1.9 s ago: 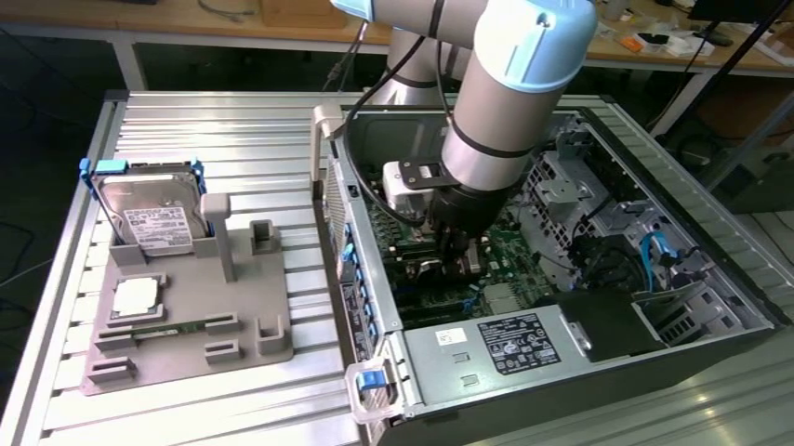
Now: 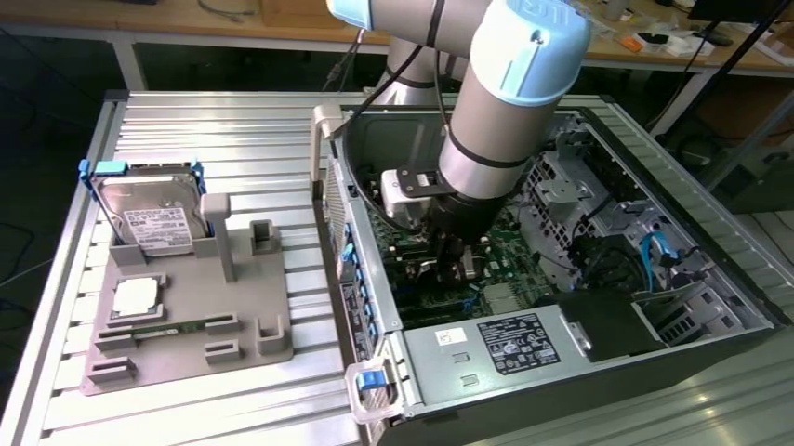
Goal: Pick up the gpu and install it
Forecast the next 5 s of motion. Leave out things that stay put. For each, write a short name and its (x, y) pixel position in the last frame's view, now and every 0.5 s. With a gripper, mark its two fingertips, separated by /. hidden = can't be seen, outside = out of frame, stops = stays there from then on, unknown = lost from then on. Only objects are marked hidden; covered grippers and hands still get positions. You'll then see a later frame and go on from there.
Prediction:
gripper: (434, 264)/(439, 280) (434, 261)/(440, 282) (435, 259)/(442, 279) (437, 256)/(444, 276) (439, 253)/(446, 274) (441, 251)/(448, 272) (443, 249)/(450, 270) (444, 248)/(451, 269) (446, 254)/(449, 263) stops

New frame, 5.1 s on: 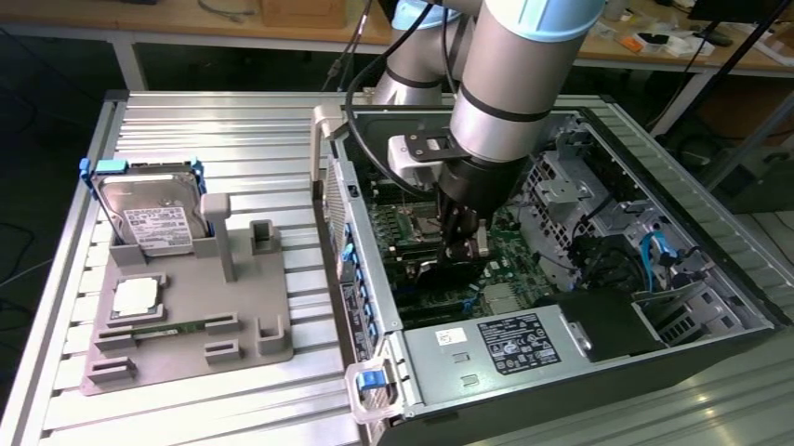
gripper: (447, 258)/(447, 259) (447, 258)/(447, 259) (439, 259)/(439, 260) (421, 262)/(421, 262) (415, 263)/(415, 264) (408, 265)/(409, 265) (407, 266)/(407, 266) (406, 269)/(406, 269) (406, 269)/(406, 269) (407, 266)/(407, 267) (405, 260)/(405, 260)

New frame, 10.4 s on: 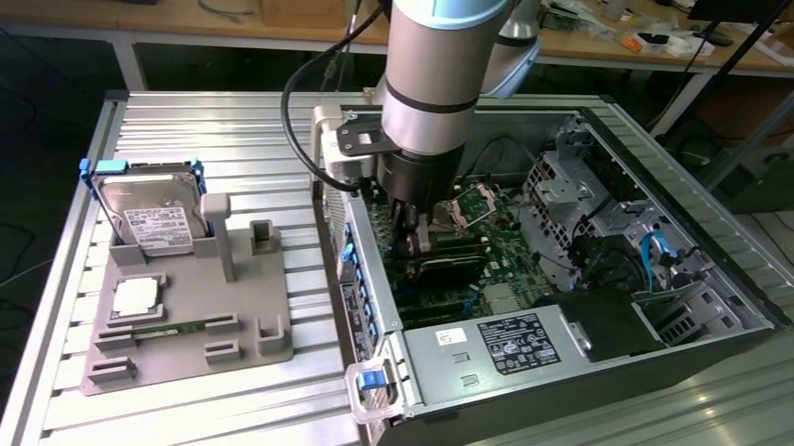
gripper: (402, 254)/(402, 254) (402, 253)/(402, 253) (403, 250)/(403, 251) (404, 244)/(404, 245) (401, 243)/(401, 244) (396, 242)/(396, 243) (391, 242)/(391, 243) (386, 242)/(386, 243) stops

